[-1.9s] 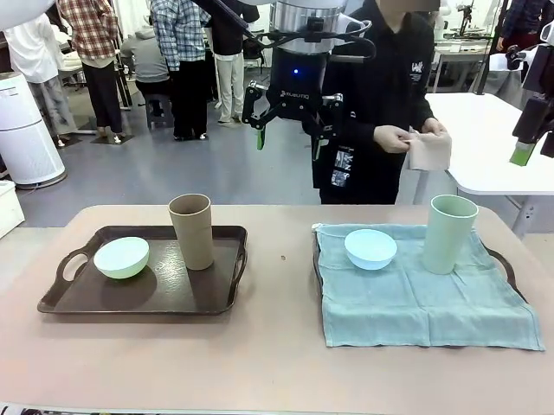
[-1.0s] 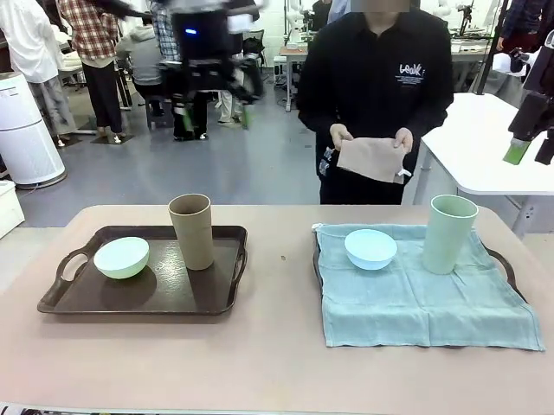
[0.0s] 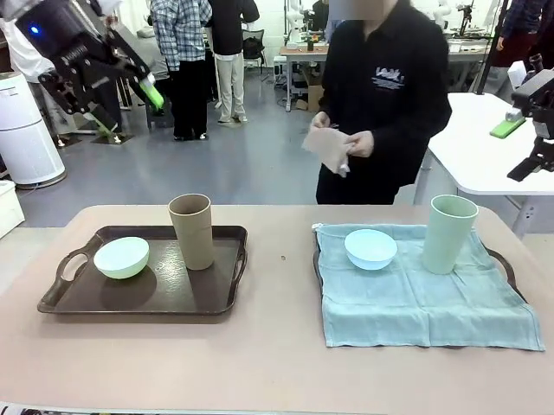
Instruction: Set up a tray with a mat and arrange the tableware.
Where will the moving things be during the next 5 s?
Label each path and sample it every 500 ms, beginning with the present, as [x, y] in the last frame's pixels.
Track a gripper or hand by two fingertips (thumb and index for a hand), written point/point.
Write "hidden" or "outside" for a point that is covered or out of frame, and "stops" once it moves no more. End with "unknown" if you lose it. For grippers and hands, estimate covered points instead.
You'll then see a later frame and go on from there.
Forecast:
beige cloth mat: [327, 148] [274, 134] [240, 141] [205, 149] [190, 156] [175, 164] [159, 172] [162, 172] [165, 169] [169, 162] [169, 142]
hand on the left: [325, 126]/[315, 131] [274, 118]/[267, 122] [237, 123]/[232, 127] [201, 129]/[197, 132] [180, 136]/[174, 140] [159, 144]/[151, 148] [138, 151]/[129, 156] [141, 152]/[131, 157] [143, 147]/[134, 153] [145, 135]/[138, 142] [161, 109]/[156, 118]
hand on the right: [345, 141]/[346, 150] [288, 129]/[287, 136] [255, 135]/[255, 143] [222, 142]/[223, 150] [209, 146]/[212, 155] [196, 151]/[201, 160] [183, 156]/[190, 164] [186, 156]/[192, 164] [189, 155]/[195, 164] [195, 155]/[200, 166] [192, 141]/[195, 159]
robot's left gripper: [155, 104]/[113, 127] [72, 91]/[67, 140] [73, 106]/[70, 155] [26, 97]/[42, 150] outside/[22, 138] outside/[26, 139] outside/[26, 139] outside/[26, 139] outside/[26, 139] outside/[26, 139] [5, 93]/[28, 146]
robot's right gripper: [515, 178]/[497, 138] [516, 192]/[523, 138] [512, 189]/[526, 132] [490, 194]/[508, 137] [489, 196]/[506, 139] [496, 190]/[502, 137] [495, 193]/[500, 140] [495, 192]/[501, 139] [495, 192]/[501, 139] [495, 192]/[501, 139] [477, 178]/[478, 131]

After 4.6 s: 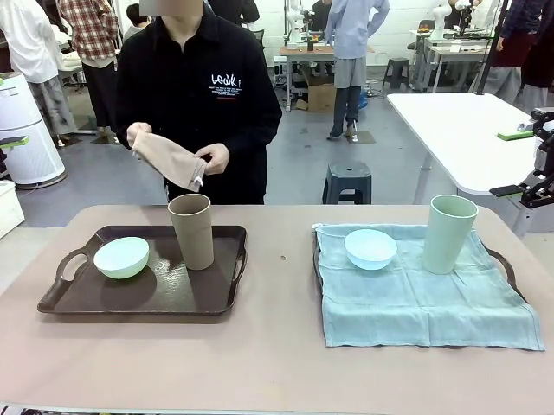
beige cloth mat: [170, 161] [169, 138] [173, 134] [177, 138] [180, 143] [184, 149] [188, 152] [193, 156] [197, 156] [188, 147] [179, 150]
hand on the left: [145, 132]/[138, 140] [164, 104]/[159, 112] [173, 99]/[166, 106] [173, 102]/[168, 111] [172, 105]/[169, 117] [172, 109]/[170, 124] [163, 114]/[165, 127] [152, 118]/[157, 130] [139, 123]/[146, 133] [121, 116]/[128, 126] [119, 93]/[122, 104]
hand on the right: [196, 155]/[201, 166] [191, 135]/[193, 156] [191, 113]/[178, 125] [187, 111]/[173, 119] [181, 114]/[171, 121] [175, 117]/[168, 123] [191, 118]/[185, 124] [212, 118]/[207, 125] [235, 117]/[232, 125] [245, 116]/[243, 123] [244, 135]/[242, 142]
robot's left gripper: outside/[26, 139] [11, 101]/[28, 150] [4, 105]/outside [13, 118]/[0, 144] [94, 153]/[67, 169] [94, 152]/[67, 168] [98, 188]/[60, 187] [95, 231]/[56, 241] [96, 224]/[57, 232] [115, 225]/[75, 232] [116, 246]/[76, 252]
robot's right gripper: [495, 192]/[501, 139] [460, 158]/[454, 116] [351, 107]/[329, 94] [345, 121]/[329, 113] [277, 151]/[283, 166] [275, 149]/[281, 164] [252, 193]/[260, 211] [241, 205]/[251, 225] [242, 205]/[253, 224] [237, 223]/[248, 242] [229, 230]/[241, 250]

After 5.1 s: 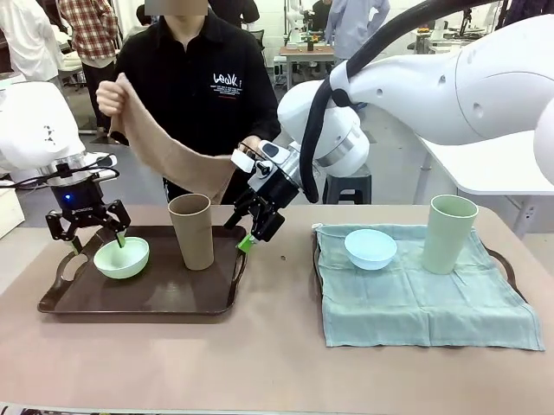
tall brown cup: [193, 232] [193, 232] [193, 232] [189, 231] [189, 231] [183, 233] [183, 233] [179, 233] stops
beige cloth mat: [177, 155] [169, 147] [189, 151] [202, 144] [199, 151] [170, 154] [176, 153] [176, 154] [176, 156] [176, 158] [178, 162]
hand on the left: [122, 85]/[124, 96] [158, 79]/[155, 88] [177, 90]/[173, 99] [181, 105]/[178, 113] [167, 103]/[167, 112] [164, 91]/[158, 101] [167, 95]/[163, 105] [179, 100]/[169, 106] [178, 104]/[169, 110] [176, 108]/[166, 114] [170, 113]/[159, 121]
hand on the right: [241, 144]/[239, 153] [197, 132]/[195, 145] [182, 96]/[177, 100] [189, 86]/[188, 94] [201, 100]/[197, 105] [193, 101]/[194, 111] [177, 100]/[172, 108] [172, 104]/[167, 112] [174, 107]/[167, 115] [175, 111]/[168, 120] [184, 118]/[177, 126]
robot's left gripper: [119, 247]/[79, 253] [122, 247]/[82, 253] [120, 252]/[81, 257] [120, 256]/[81, 259] [120, 257]/[81, 260] [118, 260]/[79, 261] [114, 264]/[76, 262] [114, 263]/[77, 262] [110, 268]/[87, 267] [110, 267]/[90, 266] [102, 265]/[98, 264]
robot's right gripper: [228, 229]/[240, 249] [226, 231]/[238, 250] [216, 233]/[222, 252] [212, 235]/[219, 255] [213, 229]/[217, 249] [200, 230]/[205, 251] [194, 227]/[198, 247] [182, 228]/[185, 248] [178, 234]/[180, 247] [178, 233]/[181, 250] [177, 243]/[178, 246]

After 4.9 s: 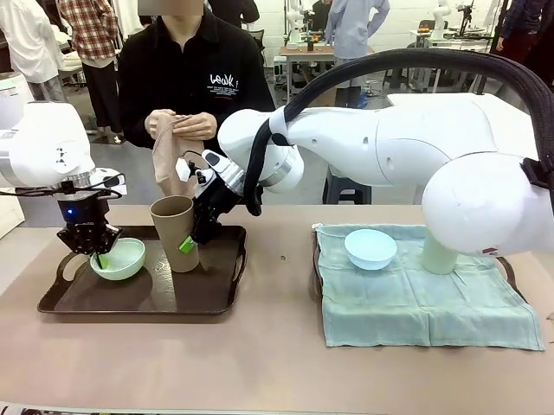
light green bowl: [118, 259] [119, 256] [108, 227] [96, 197] [86, 182] [89, 188] stops
tall brown cup: [176, 233] [177, 233] [183, 192] [190, 151] [196, 161] [192, 156] stops
beige cloth mat: [177, 162] [183, 164] [189, 163] [195, 163] [185, 150] [168, 180] [155, 229] [141, 278] stops
hand on the left: [173, 112]/[161, 120] [158, 116]/[152, 125] [141, 112]/[137, 123] [123, 107]/[121, 120] [102, 84]/[100, 97] [88, 132]/[83, 143] [44, 210]/[48, 226] [0, 288]/[13, 309] [66, 248]/[60, 261] [108, 221]/[91, 229] [140, 205]/[130, 213]
hand on the right: [179, 117]/[172, 125] [202, 122]/[195, 131] [230, 119]/[225, 129] [258, 117]/[255, 127] [252, 98]/[248, 108] [242, 148]/[240, 162] [225, 207]/[229, 232] [207, 265]/[217, 302] [225, 236]/[237, 254] [240, 217]/[249, 225] [246, 204]/[249, 211]
robot's left gripper: [103, 267]/[97, 267] [101, 261]/[99, 261] [99, 259]/[97, 259] [77, 208]/[75, 208] [64, 187]/[62, 187] [68, 193]/[65, 193] stops
robot's right gripper: [177, 243]/[177, 245] [177, 238]/[180, 248] [180, 207]/[184, 223] [192, 154]/[194, 174] [199, 162]/[202, 182] [195, 158]/[198, 178] stops

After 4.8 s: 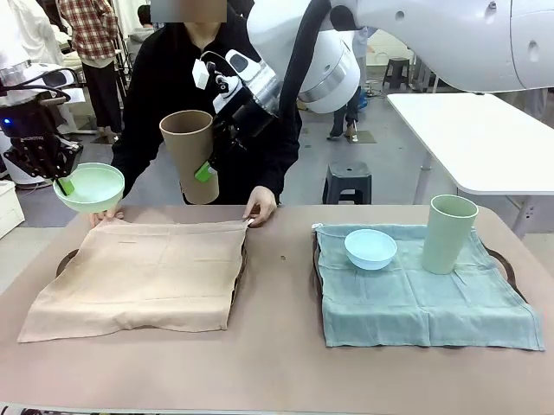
light green bowl: [89, 188] [89, 188] [89, 188] [96, 216] [105, 235] [111, 244] [121, 254] [126, 255] [131, 257] stops
tall brown cup: [192, 156] [192, 156] [192, 156] [198, 191] [197, 215] [196, 223] [195, 234] stops
hand on the left: [111, 217]/[94, 225] [184, 187]/[183, 195] [192, 195]/[192, 203] [185, 192]/[187, 201] [191, 179]/[190, 192] [206, 182]/[204, 194] [219, 187]/[218, 197] [220, 185]/[219, 196] [222, 184]/[220, 195] [225, 185]/[221, 193] [227, 187]/[222, 193]
hand on the right: [245, 216]/[249, 224] [247, 186]/[248, 192] [227, 195]/[229, 201] [230, 195]/[233, 201] [235, 195]/[237, 202] [247, 194]/[249, 201] [256, 190]/[258, 198] stops
robot's left gripper: [67, 193]/[65, 193] [67, 193]/[65, 193] [67, 193]/[65, 193] [76, 223]/[74, 223] [84, 238]/[82, 238] [92, 253]/[90, 253] [105, 264]/[103, 264] [116, 261]/[114, 261] [128, 262]/[99, 265] [124, 265]/[99, 268] [119, 255]/[83, 261]
robot's right gripper: [195, 158]/[198, 178] [195, 158]/[198, 178] [195, 158]/[198, 178] [201, 194]/[204, 213] [198, 213]/[201, 232] [198, 229]/[201, 246] [195, 233]/[198, 251] [194, 233]/[198, 251] [195, 232]/[199, 251] [203, 231]/[205, 249] [223, 219]/[223, 235]

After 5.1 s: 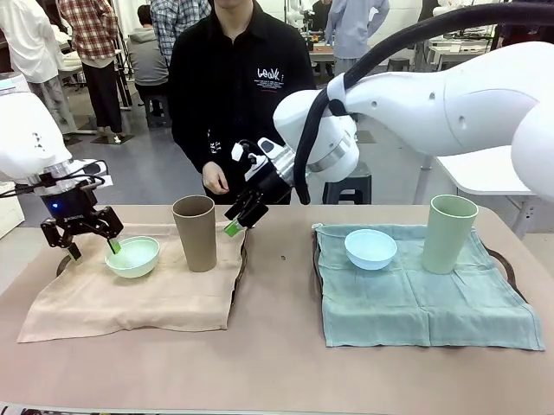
hand on the left: [228, 188]/[222, 193] [228, 188]/[222, 193] [229, 189]/[224, 194] [230, 190]/[225, 195] [229, 191]/[224, 196] [228, 193]/[223, 197] [228, 194]/[223, 199] [220, 199]/[214, 204] [205, 198]/[201, 210] [201, 199]/[197, 211] [201, 200]/[197, 212]
hand on the right: [257, 191]/[261, 197] [257, 192]/[261, 197] [257, 192]/[261, 197] [257, 193]/[261, 198] [256, 194]/[261, 199] [256, 194]/[261, 199] [256, 194]/[261, 200] [266, 200]/[270, 206] [284, 203]/[288, 212] stops
robot's left gripper: [116, 253]/[80, 259] [86, 214]/[46, 219] [63, 180]/[19, 175] [56, 176]/[11, 170] [58, 178]/[14, 171] [58, 178]/[14, 171] [58, 178]/[14, 172] [58, 178]/[14, 172] [42, 150]/[13, 169] [41, 146]/[17, 172] [44, 123]/[37, 169]
robot's right gripper: [227, 218]/[226, 233] [269, 208]/[259, 215] [353, 182]/[316, 179] [374, 163]/[325, 166] [372, 164]/[325, 166] [372, 164]/[325, 166] [372, 163]/[325, 165] [372, 163]/[325, 165] [461, 152]/[412, 123] [477, 148]/[435, 110] [545, 91]/outside

